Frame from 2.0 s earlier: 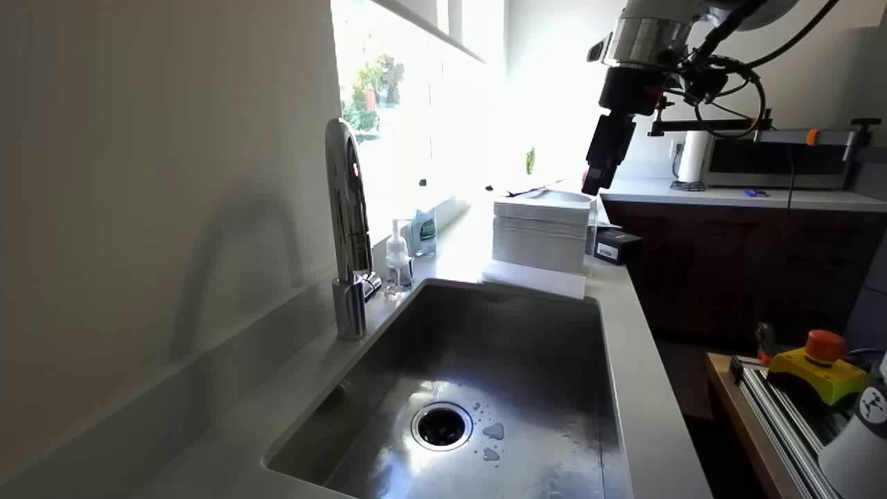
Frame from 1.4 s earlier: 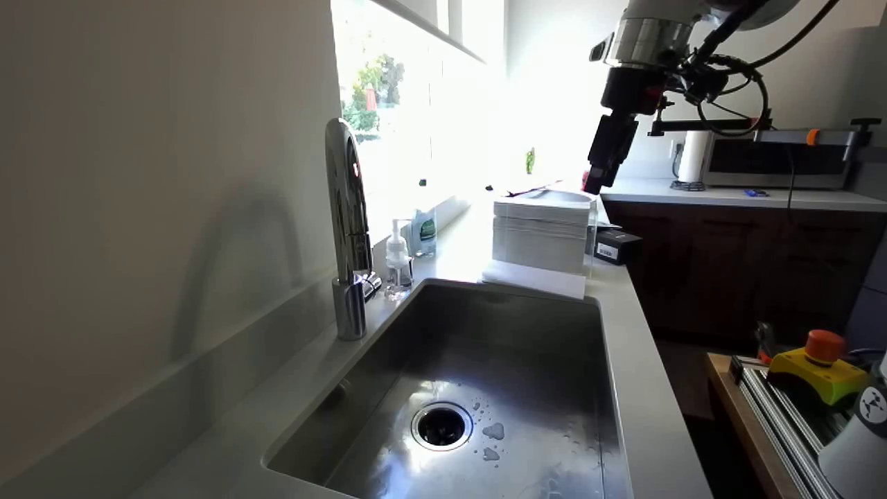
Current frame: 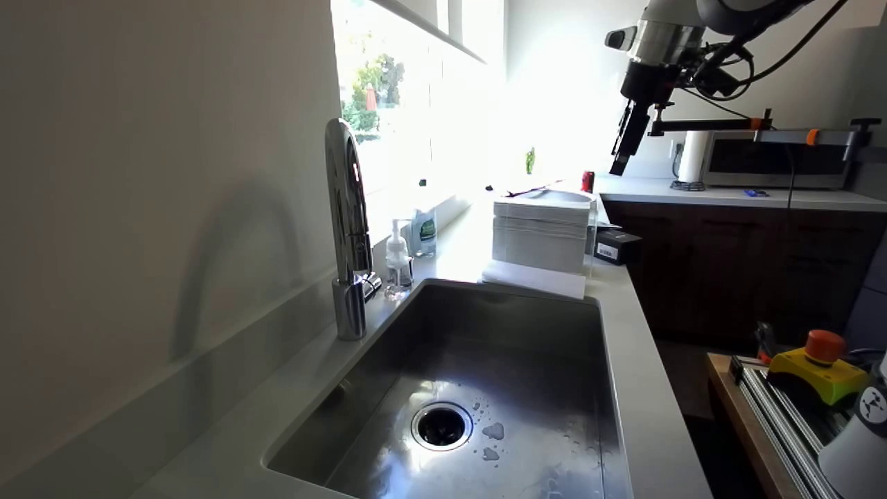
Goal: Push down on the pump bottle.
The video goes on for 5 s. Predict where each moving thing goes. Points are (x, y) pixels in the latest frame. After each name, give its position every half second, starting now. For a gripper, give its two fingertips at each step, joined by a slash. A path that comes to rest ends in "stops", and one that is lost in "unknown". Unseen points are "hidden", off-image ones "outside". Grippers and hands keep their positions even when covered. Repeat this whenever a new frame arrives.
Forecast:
gripper: (615, 155)/(615, 174) (593, 156)/(586, 171) (556, 178)/(548, 190) (541, 185)/(533, 198) (536, 190)/(525, 202) (490, 200)/(474, 210) (451, 201)/(435, 212) (421, 205)/(406, 214) (405, 211)/(400, 214) (399, 213)/(399, 214) (397, 214)/(397, 214)

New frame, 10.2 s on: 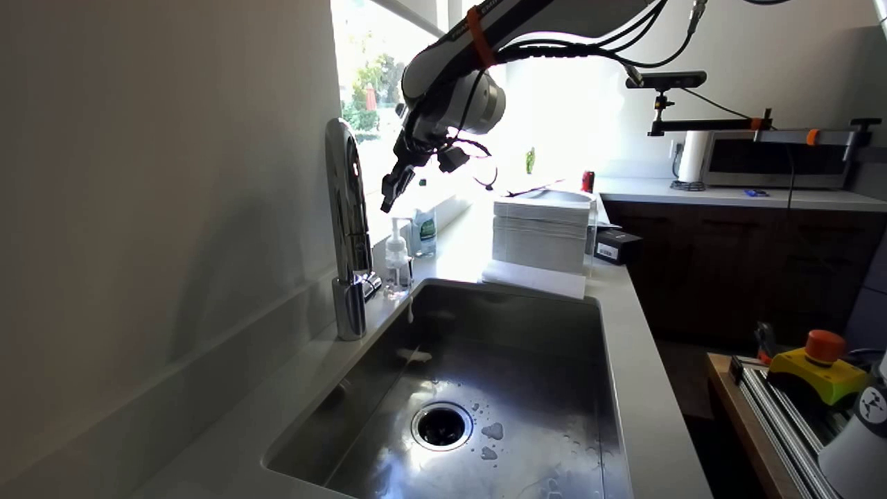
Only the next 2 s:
gripper: (385, 212)/(385, 212) (382, 200)/(381, 200) (393, 183)/(383, 189) (416, 169)/(398, 178) (445, 164)/(427, 171)

